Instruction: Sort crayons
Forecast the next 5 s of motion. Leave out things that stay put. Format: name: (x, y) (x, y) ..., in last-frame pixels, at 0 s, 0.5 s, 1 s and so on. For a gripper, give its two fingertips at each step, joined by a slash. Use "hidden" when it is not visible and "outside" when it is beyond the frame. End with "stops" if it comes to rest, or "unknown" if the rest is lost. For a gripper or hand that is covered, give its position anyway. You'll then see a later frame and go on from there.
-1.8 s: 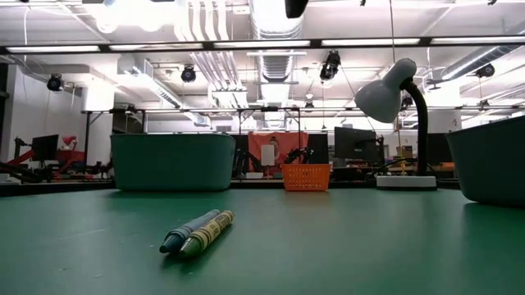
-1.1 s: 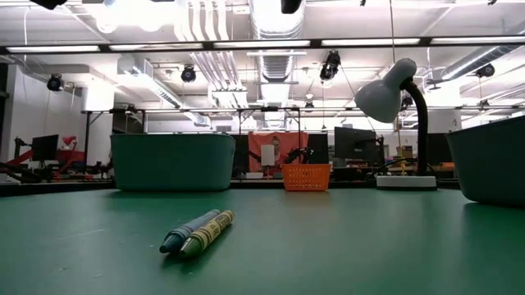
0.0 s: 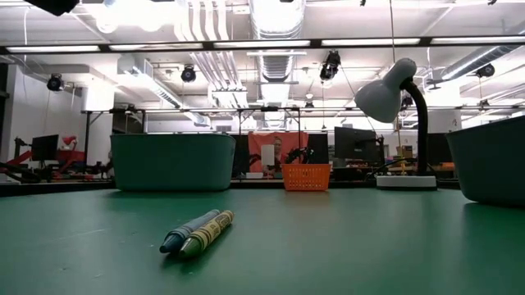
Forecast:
dark crayon: hidden (271, 58) (305, 134) hidden hidden hidden hidden hidden hidden hidden hidden
robot's left gripper: outside outside outside outside (187, 55)/(198, 40) (91, 131)/(105, 135) outside/(7, 176) outside outside outside outside
robot's right gripper: outside (264, 60)/(265, 61) (302, 135)/(303, 135) (298, 132)/(306, 135) (283, 96)/(290, 101) (278, 77)/(284, 83) (277, 75)/(283, 81) (276, 72)/(281, 78) stops

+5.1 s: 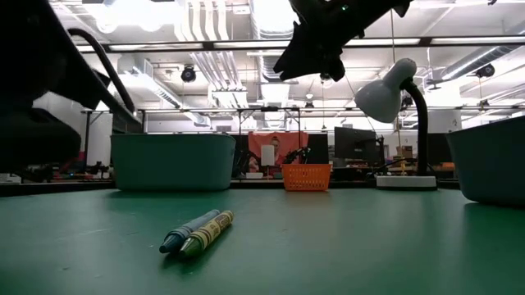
dark green crayon with yellow wrapper: hidden hidden hidden hidden hidden (61, 163) (107, 112) hidden hidden hidden hidden
robot's left gripper: outside outside outside outside outside/(2, 222) (40, 194)/(40, 195) (180, 25)/(180, 25) outside outside outside outside
robot's right gripper: (276, 71)/(281, 77) (276, 70)/(280, 76) (275, 68)/(280, 74) (275, 67)/(280, 73) (275, 67)/(280, 73) (275, 63)/(279, 70) (276, 47)/(279, 54) (274, 27)/(275, 35) (291, 37)/(291, 47) (248, 5)/(248, 18) outside

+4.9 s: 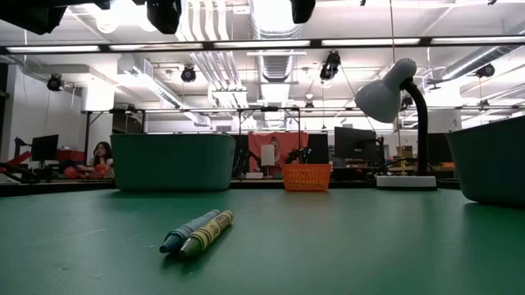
robot's left gripper: outside outside outside outside outside outside outside outside outside outside (203, 93)/(222, 60)
robot's right gripper: outside outside outside outside outside (315, 38)/(315, 38) (479, 79)/(479, 79) outside (513, 88)/(506, 91) (437, 48)/(433, 54) outside/(486, 6)

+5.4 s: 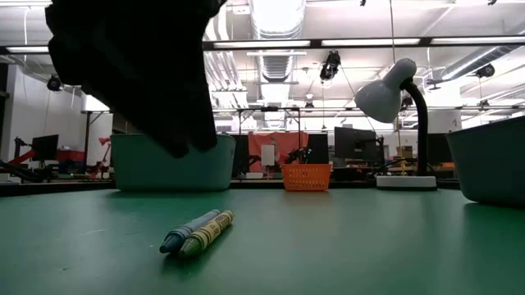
blue crayon: (190, 230) (190, 230) (190, 230) (190, 230) (190, 230) (196, 231) (224, 232) (209, 233) (199, 224) (208, 67) hidden
green crayon with yellow wrapper: (207, 234) (207, 234) (207, 234) (207, 234) (207, 234) (237, 234) (387, 235) (504, 228) hidden hidden hidden
robot's left gripper: (183, 146)/(205, 139) (187, 170)/(213, 170) (193, 179)/(222, 177) (188, 194)/(216, 194) (166, 195)/(191, 200) (173, 205)/(198, 209) (153, 201)/(175, 207) (207, 216)/(246, 214) (202, 226)/(204, 226) (216, 72)/(216, 72) outside

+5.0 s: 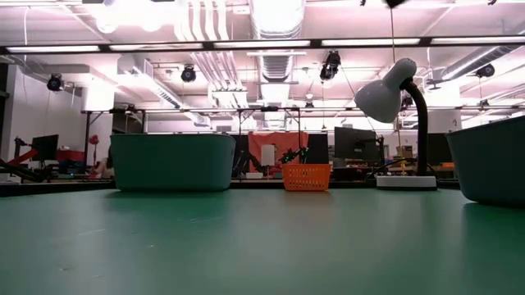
robot's left gripper: outside outside outside outside outside outside (193, 2)/outside (195, 13)/outside (193, 13)/outside (193, 13)/outside outside
robot's right gripper: outside outside outside outside outside (271, 57)/(271, 57) (297, 124)/(300, 124) (283, 107)/(290, 110) (282, 76)/(286, 80) (284, 76)/(287, 77) (272, 95)/(272, 95)

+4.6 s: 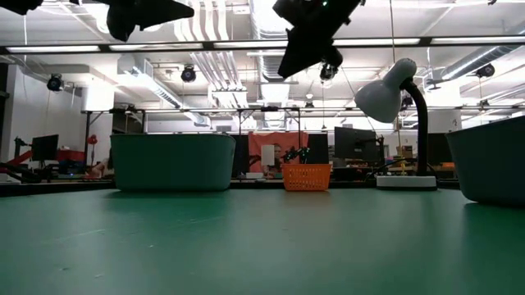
robot's left gripper: (192, 11)/outside outside outside (164, 3)/outside (174, 2)/outside (219, 14)/(227, 8) (249, 84)/(257, 85) (251, 119)/(257, 122) (258, 133)/(264, 135) (260, 146)/(267, 149) (254, 146)/(263, 148)
robot's right gripper: (282, 75)/(284, 77) (270, 99)/(270, 99) (266, 130)/(266, 130) (264, 144)/(268, 145) (255, 108)/(260, 109) (281, 56)/(284, 58) (302, 73)/(305, 75) (305, 72)/(307, 74) (309, 82)/(312, 84) stops

